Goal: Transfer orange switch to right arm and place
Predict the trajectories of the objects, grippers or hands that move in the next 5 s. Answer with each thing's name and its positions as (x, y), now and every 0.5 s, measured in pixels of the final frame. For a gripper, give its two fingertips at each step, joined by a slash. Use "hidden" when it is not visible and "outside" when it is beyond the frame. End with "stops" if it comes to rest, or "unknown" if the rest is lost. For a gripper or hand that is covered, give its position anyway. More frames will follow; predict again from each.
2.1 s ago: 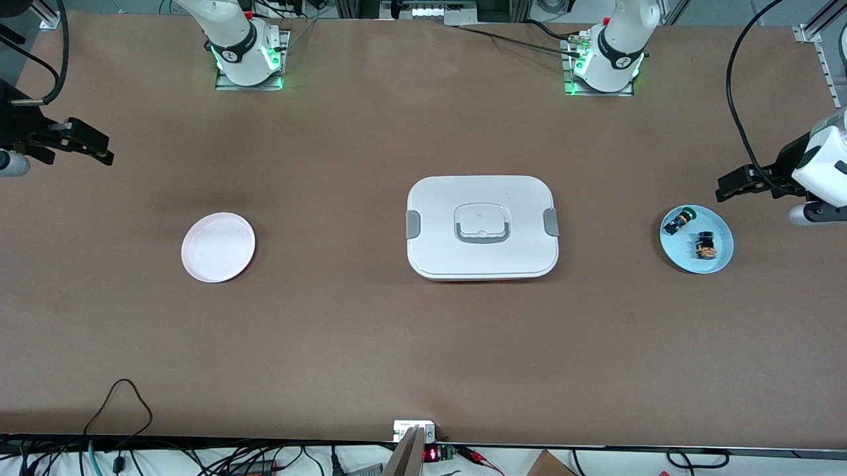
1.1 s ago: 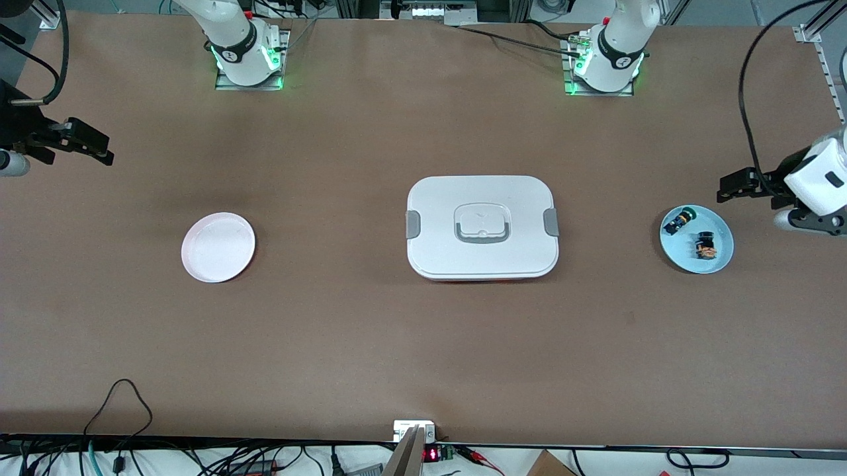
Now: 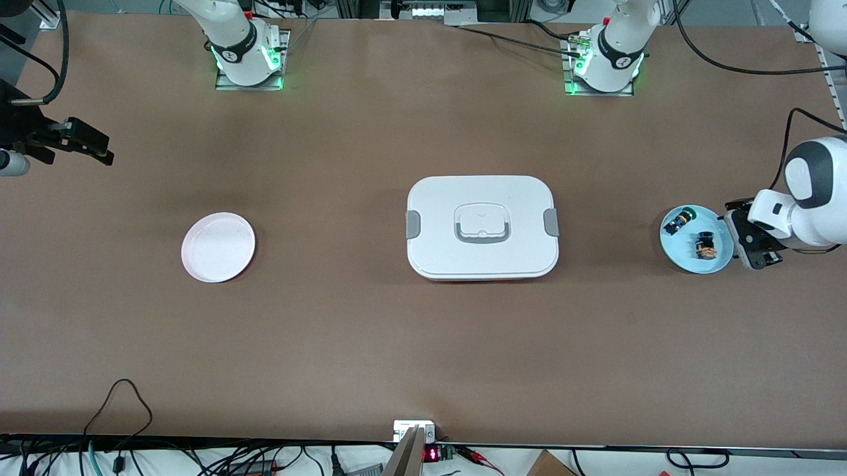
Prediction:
orange and black switch: (705, 246) (705, 246) (705, 246) (705, 246) (705, 246) (697, 237) (626, 212) (531, 181) (427, 153) (377, 143) (365, 139)
robot's left gripper: (722, 219)/(737, 254) (718, 230)/(724, 265) (710, 229)/(715, 262) (708, 230)/(713, 262) (706, 235)/(710, 260) (703, 229)/(710, 256) (632, 200)/(633, 231) (535, 161)/(527, 198) (420, 131)/(415, 171) (377, 123)/(378, 165) (367, 120)/(368, 162)
robot's right gripper: (55, 159)/(109, 160) (55, 159)/(108, 161) (55, 159)/(108, 161) (55, 160)/(109, 161) (56, 159)/(110, 161) (85, 161)/(133, 158) (174, 178)/(203, 169) (260, 181)/(263, 167) (293, 184)/(280, 176) (338, 171)/(331, 163) (358, 163)/(351, 163)

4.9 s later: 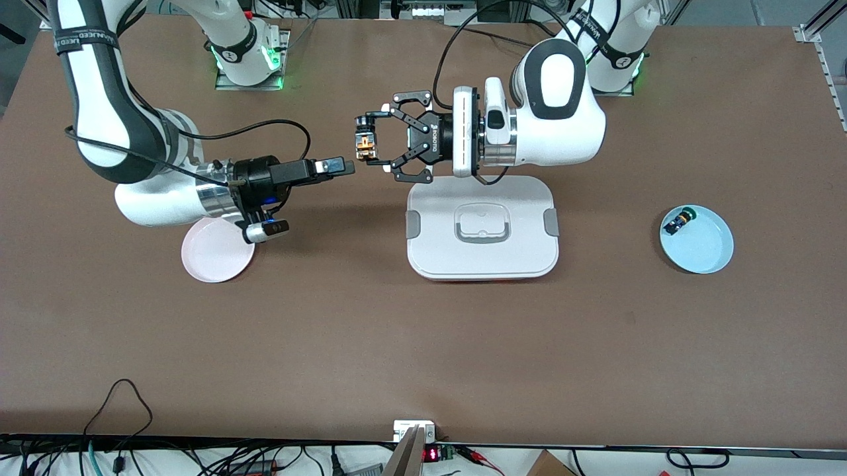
orange and black switch: (365, 139) (365, 139) (365, 139) (365, 139) (365, 139) (367, 141) (368, 142) (350, 156) (318, 174) (273, 196) (219, 233)
robot's left gripper: (366, 119)/(368, 161) (367, 121)/(368, 163) (367, 122)/(369, 163) (367, 122)/(369, 164) (367, 122)/(369, 164) (368, 120)/(370, 166) (411, 160)/(419, 213) (553, 249)/(573, 292) (643, 271)/(671, 306) (705, 264)/(738, 293) (736, 247)/(774, 268)
robot's right gripper: (354, 166)/(346, 163) (367, 153)/(363, 157) (368, 149)/(365, 153) (370, 144)/(366, 147) (373, 144)/(371, 145) (374, 144)/(372, 144) (374, 146)/(372, 145) (363, 160)/(362, 155) (324, 180)/(329, 172) (274, 205)/(284, 195) (212, 245)/(222, 231)

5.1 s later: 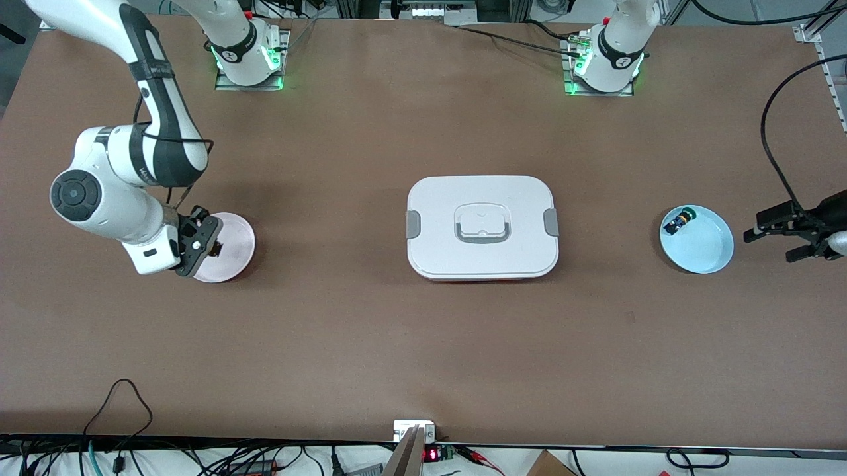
orange and black switch: (206, 242) (205, 254) (221, 251) (214, 243) stops
robot's left gripper: (745, 240)/(784, 258) (760, 216)/(807, 225) (742, 201)/(793, 202) (736, 199)/(786, 195) stops
robot's right gripper: (201, 254)/(210, 239) (201, 268)/(207, 253) (221, 263)/(226, 248) (208, 253)/(211, 239) (211, 252)/(215, 238) (195, 262)/(214, 232) (176, 234)/(214, 222) (123, 199)/(171, 194) (36, 179)/(95, 181) (55, 166)/(109, 168) (50, 155)/(105, 158)

